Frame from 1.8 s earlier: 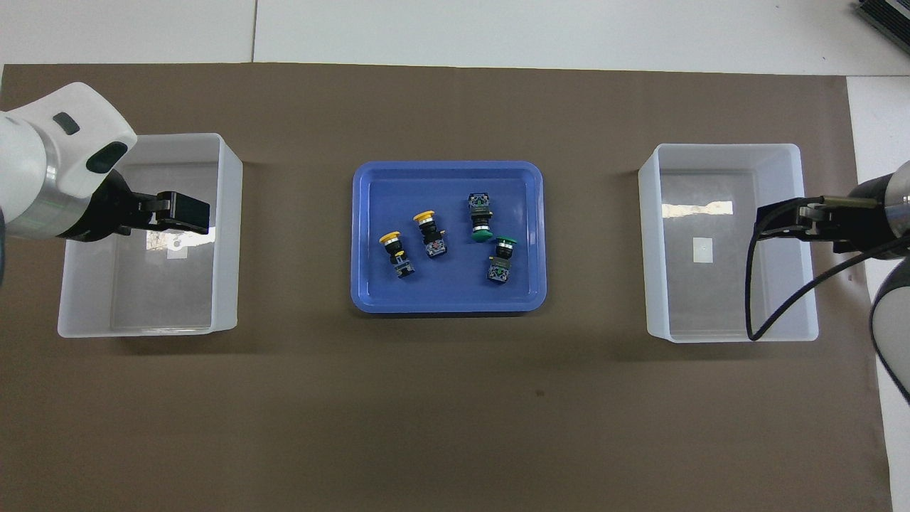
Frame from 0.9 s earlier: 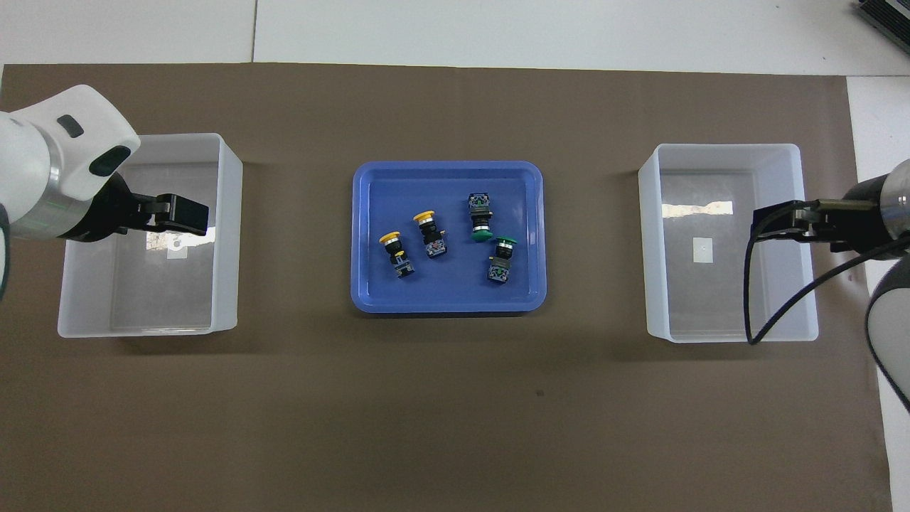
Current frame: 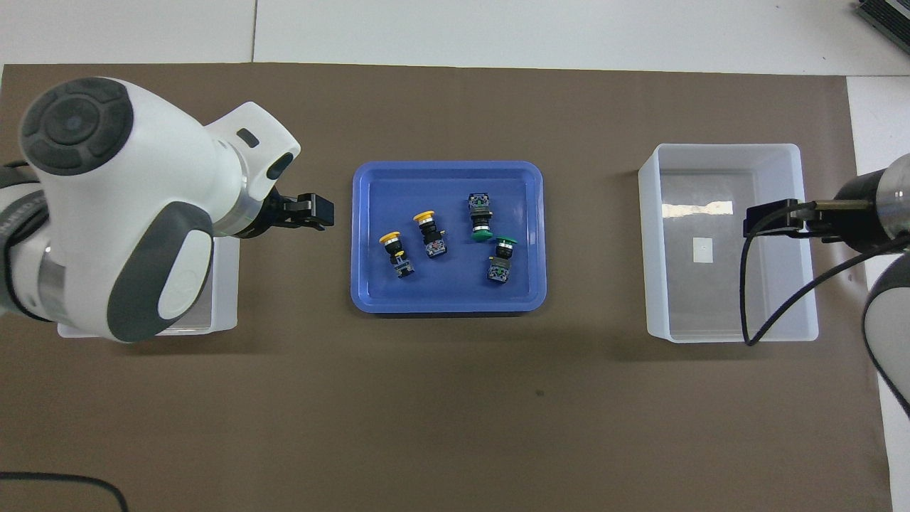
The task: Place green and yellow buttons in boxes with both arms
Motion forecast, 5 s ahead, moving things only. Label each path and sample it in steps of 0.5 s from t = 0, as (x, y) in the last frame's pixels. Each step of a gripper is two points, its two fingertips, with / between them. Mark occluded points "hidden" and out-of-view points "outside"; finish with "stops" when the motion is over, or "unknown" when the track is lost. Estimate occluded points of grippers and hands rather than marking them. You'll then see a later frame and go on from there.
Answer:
yellow button: (397, 255) (397, 255) (397, 255) (397, 255) (397, 255) (395, 254) (372, 228) (292, 194) (181, 179) (163, 182) (177, 205)
green button: (481, 216) (481, 216) (481, 216) (481, 216) (481, 216) (481, 216) (481, 216) (481, 216) (481, 216) (485, 211) (531, 189)
robot's left gripper: (319, 220)/(254, 223) (363, 223)/(306, 230) (416, 238)/(367, 250) (416, 248)/(370, 261) (409, 254)/(385, 263) (406, 255)/(390, 261) (397, 228)/(380, 235) (313, 188)/(295, 196) (197, 181)/(176, 184) (169, 187)/(149, 188) (191, 213)/(173, 213)
robot's right gripper: (824, 233)/(750, 228) (768, 214)/(697, 217) (704, 196)/(639, 203) (637, 191)/(576, 200) (580, 197)/(524, 204) (553, 204)/(501, 209) (518, 215)/(469, 219) (517, 214)/(470, 218) (506, 211)/(470, 213) (497, 209)/(477, 210) (542, 185)/(520, 184)

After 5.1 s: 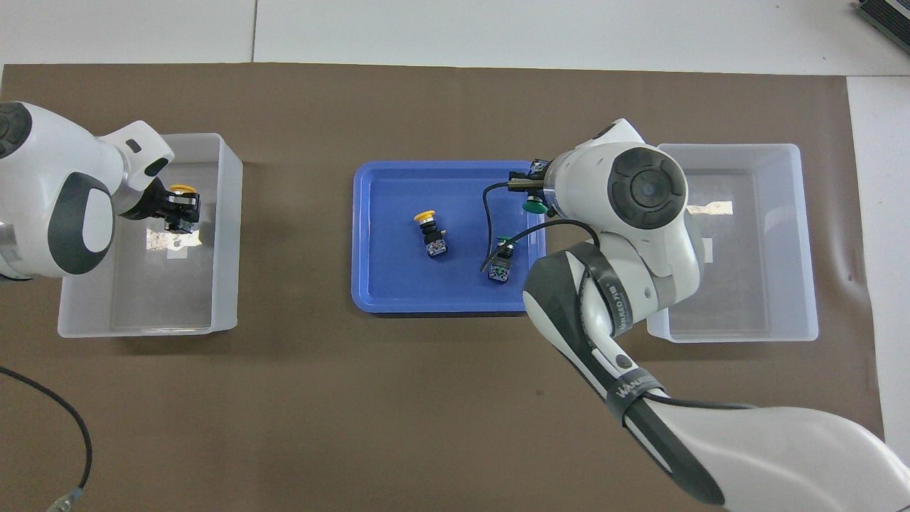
yellow button: (431, 235) (431, 235) (431, 235) (431, 235) (431, 235) (431, 235) (431, 235) (431, 235) (431, 235) (431, 235) (413, 219)
green button: (537, 186) (637, 202) (705, 216) (727, 215) (731, 218) stops
robot's left gripper: (194, 215)/(175, 214) (196, 223)/(179, 223) (165, 197)/(125, 196) (177, 185)/(132, 184) (260, 180)/(217, 187) (365, 179)/(329, 193) (420, 195)/(388, 209) (429, 204)/(397, 217) (441, 218)/(412, 229) (434, 221)/(418, 226) (418, 210)/(402, 217)
robot's right gripper: (555, 184)/(532, 182) (672, 204)/(649, 200) (720, 214)/(696, 213) (740, 211)/(718, 211) (745, 215)/(724, 215) (758, 209)/(709, 209) (755, 189)/(701, 191) (664, 199)/(609, 195) (576, 224)/(523, 215) (540, 237)/(489, 225) (533, 244)/(484, 230)

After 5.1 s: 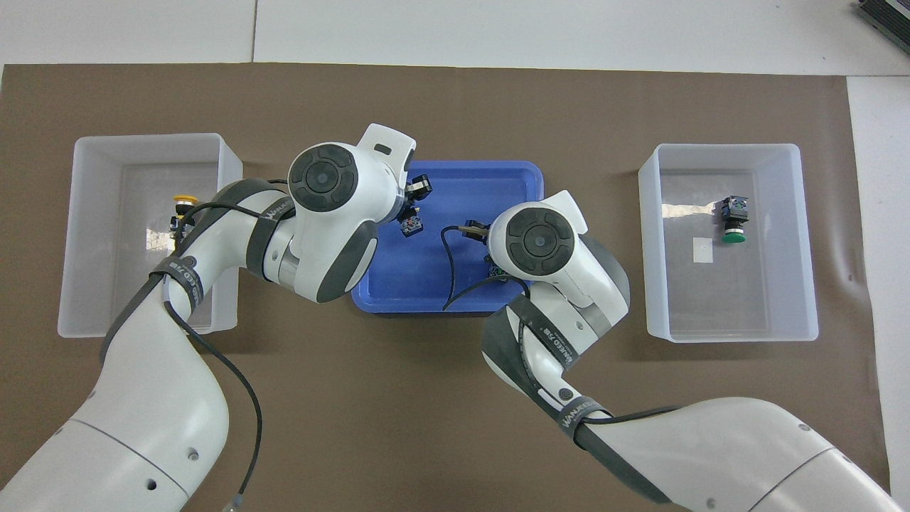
yellow button: (407, 213) (349, 200) (260, 202) (169, 203) (130, 213) (137, 224) (147, 224) stops
green button: (500, 259) hidden hidden (521, 240) (584, 225) (665, 226) (708, 244) (707, 264) (701, 272) stops
robot's left gripper: (409, 198)/(393, 205) (354, 184)/(336, 190) (279, 189)/(258, 191) (171, 186)/(150, 185) (143, 199)/(124, 197) (148, 212)/(130, 211) (156, 212)/(138, 211) (153, 211)/(128, 209) (128, 195)/(100, 192) (148, 206)/(117, 203) (144, 228)/(110, 224)
robot's right gripper: (532, 246)/(484, 232) (517, 255)/(471, 243) (508, 247)/(491, 243) (527, 228)/(510, 223) (596, 213)/(577, 209) (675, 206)/(654, 205) (712, 225)/(693, 227) (709, 249)/(691, 251) (705, 259)/(687, 260) (728, 251)/(678, 253) (761, 219)/(703, 215)

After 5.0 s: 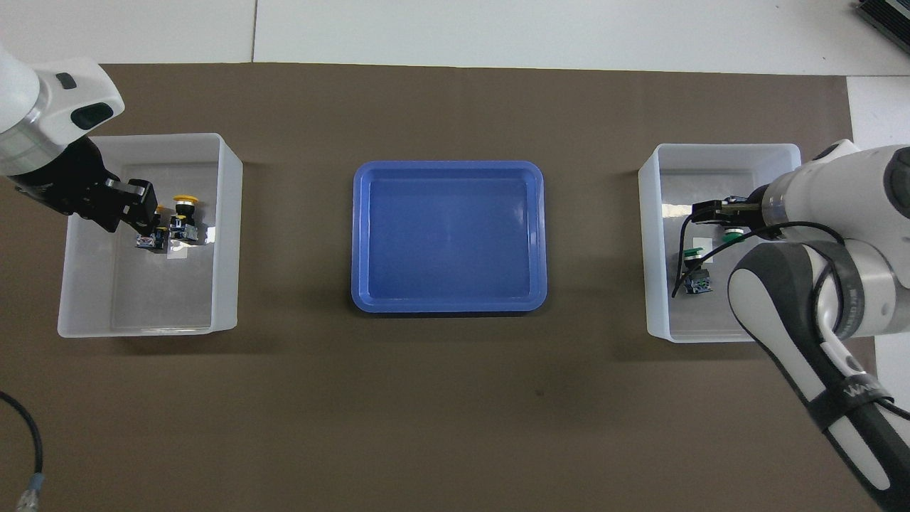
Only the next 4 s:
robot's left gripper: (146, 228)/(112, 224) (148, 248)/(109, 244) (182, 267)/(139, 263) (171, 270)/(124, 264) (132, 261)/(81, 254) (118, 245)/(58, 236) (117, 235)/(38, 224) (134, 231)/(58, 220) (140, 231)/(66, 221)
robot's right gripper: (760, 220)/(702, 216) (806, 217)/(739, 209) (843, 214)/(769, 204) (851, 214)/(773, 205) (851, 232)/(773, 222) (851, 239)/(774, 229) (844, 240)/(767, 230) (853, 238)/(775, 227) (843, 239)/(765, 231)

